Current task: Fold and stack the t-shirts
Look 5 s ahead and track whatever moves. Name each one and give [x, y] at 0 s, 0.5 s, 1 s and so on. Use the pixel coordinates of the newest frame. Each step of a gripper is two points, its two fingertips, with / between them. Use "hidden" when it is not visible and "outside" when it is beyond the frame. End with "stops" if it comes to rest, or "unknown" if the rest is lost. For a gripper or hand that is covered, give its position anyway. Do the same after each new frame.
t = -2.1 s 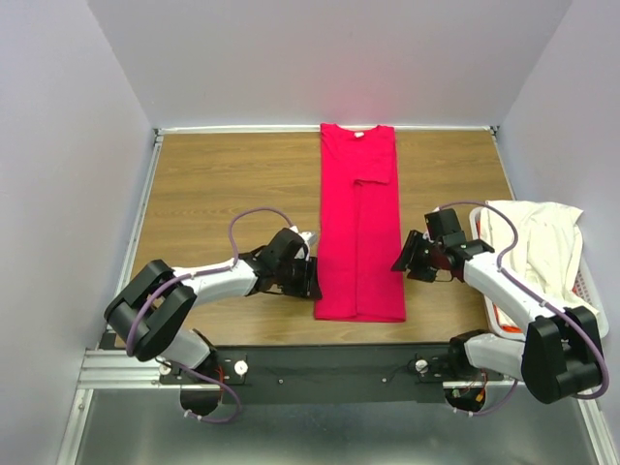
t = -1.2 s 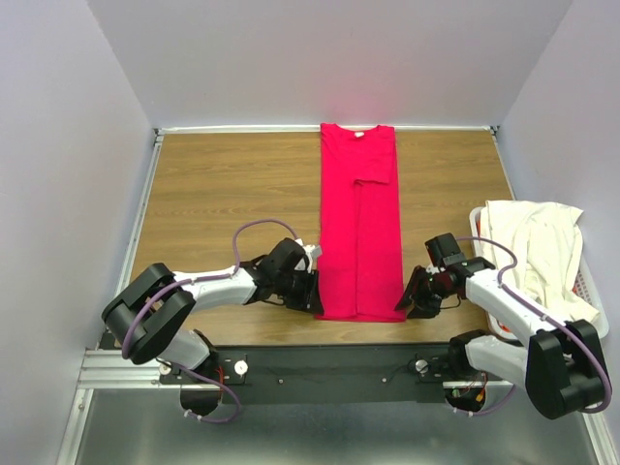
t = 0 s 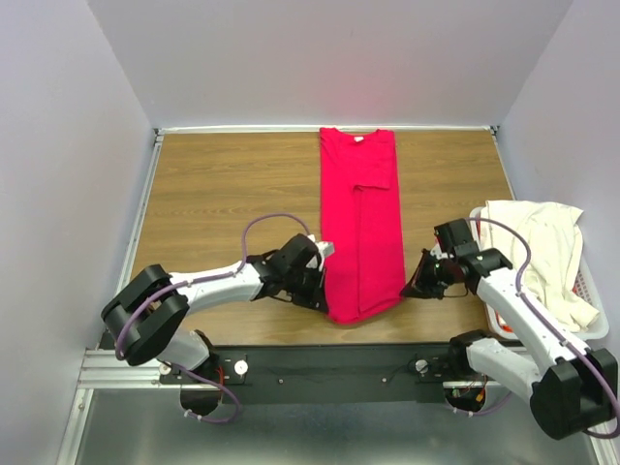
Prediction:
red t-shirt: [361, 225] [361, 210] [360, 196] [360, 191] [360, 190] [360, 190] [355, 192] [338, 211] [334, 229] stops
robot's left gripper: [328, 311]/[328, 311] [337, 244]/[337, 244] [332, 214]/[332, 214] [330, 198]/[330, 198] [309, 188]/[322, 187] [337, 199]/[337, 199] [335, 224]/[335, 224] [317, 250]/[317, 250] [306, 260]/[306, 260] [310, 237]/[310, 237] [307, 233]/[307, 233]
robot's right gripper: [402, 293]/[402, 293] [394, 235]/[394, 235] [390, 206]/[390, 206] [393, 194]/[393, 194] [394, 177]/[411, 187] [375, 206]/[385, 211] [369, 219]/[380, 223] [345, 239]/[356, 241] [352, 269]/[364, 272] [350, 252]/[362, 255] [366, 238]/[375, 240]

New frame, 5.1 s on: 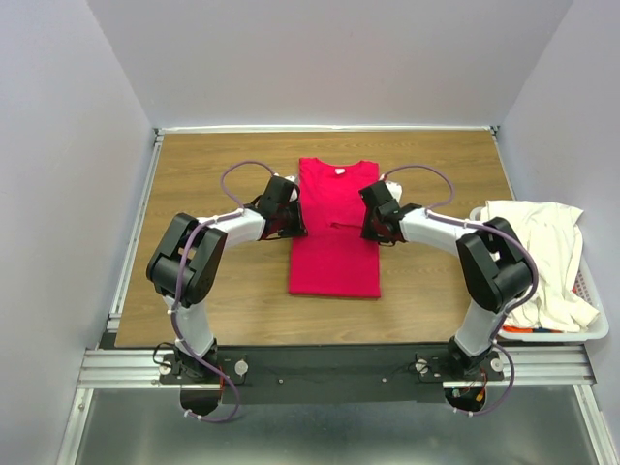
robot's left gripper: [307, 233]/[307, 233] [300, 228]/[300, 228] [296, 223]/[299, 222] [290, 245]/[295, 244] [295, 281]/[297, 280] [286, 283]/[297, 282] [287, 292]/[297, 290] [291, 288]/[300, 286] [296, 287]/[296, 287] [293, 287]/[293, 287] [296, 278]/[296, 278]
robot's right gripper: [366, 235]/[374, 237] [363, 228]/[371, 230] [365, 225]/[375, 227] [372, 248]/[377, 250] [373, 285]/[377, 287] [373, 284]/[382, 288] [373, 285]/[383, 290] [371, 283]/[380, 288] [374, 284]/[376, 285] [374, 287]/[374, 287] [379, 289]/[379, 289]

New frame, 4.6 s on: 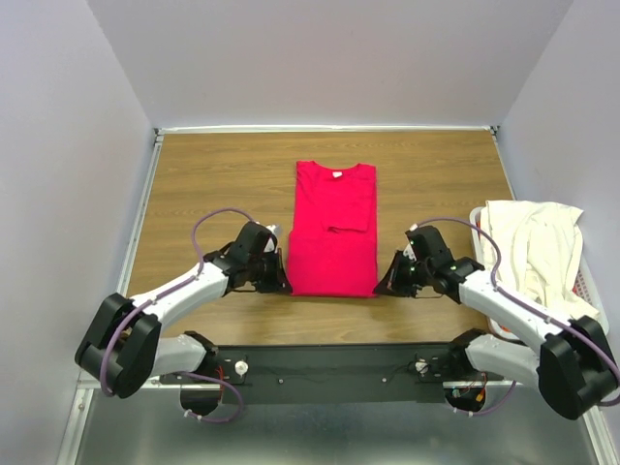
red t-shirt: [334, 231] [336, 226] [337, 220] [338, 207] [338, 201] stops
robot's left gripper: [292, 290]/[292, 290] [297, 272]/[297, 272] [302, 248]/[302, 248] [313, 172]/[313, 172] [287, 161]/[300, 156] [295, 155]/[307, 152] [306, 166]/[316, 164] [311, 167]/[311, 167] [309, 161]/[309, 161] [307, 163]/[307, 163] [304, 163]/[304, 163]
robot's right gripper: [375, 291]/[375, 291] [379, 281]/[379, 281] [377, 248]/[377, 248] [372, 177]/[372, 177] [375, 158]/[392, 166] [369, 168]/[379, 172] [369, 170]/[379, 174] [369, 175]/[378, 178] [368, 171]/[377, 175] [365, 177]/[372, 180] [368, 177]/[368, 177]

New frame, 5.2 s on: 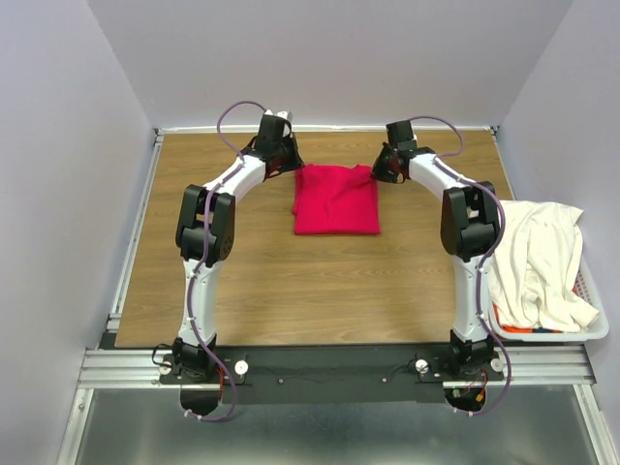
robot's left gripper: [301, 164]/[301, 164] [296, 156]/[296, 156] [274, 152]/[287, 148] [299, 164]/[299, 164] [294, 171]/[294, 171] [286, 167]/[290, 165] [275, 172]/[291, 169] [285, 181]/[300, 180] [280, 186]/[287, 185] [284, 177]/[297, 175] [289, 184]/[302, 183]
robot's right gripper: [371, 177]/[371, 177] [374, 163]/[374, 163] [367, 156]/[383, 164] [350, 165]/[359, 168] [356, 182]/[364, 185] [355, 183]/[365, 186] [353, 167]/[374, 175] [363, 177]/[384, 185] stops

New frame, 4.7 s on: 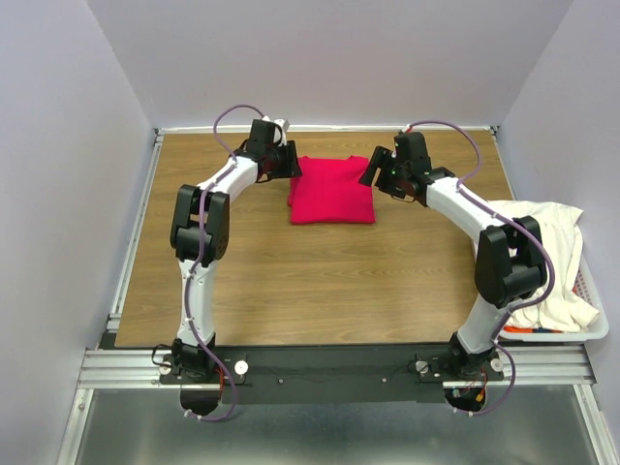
red t-shirt: [331, 190] [332, 189] [330, 188] [290, 169] [238, 158] [213, 156] [209, 155] [207, 154] [205, 154] stops
robot's left gripper: [288, 175]/[301, 174] [291, 184]/[303, 183] [299, 182]/[299, 182] [257, 157]/[257, 157] [204, 152]/[204, 152] [176, 146]/[178, 146] [171, 141]/[181, 139] [236, 148]/[239, 148] [232, 167]/[234, 167] [222, 169]/[224, 168] [223, 171]/[230, 169]
robot's right gripper: [361, 181]/[381, 189] [362, 181]/[382, 189] [361, 185]/[381, 192] [363, 188]/[383, 195] [362, 191]/[382, 198] [358, 199]/[378, 206] [356, 201]/[376, 207] [359, 201]/[380, 208] [361, 209]/[382, 216] stops

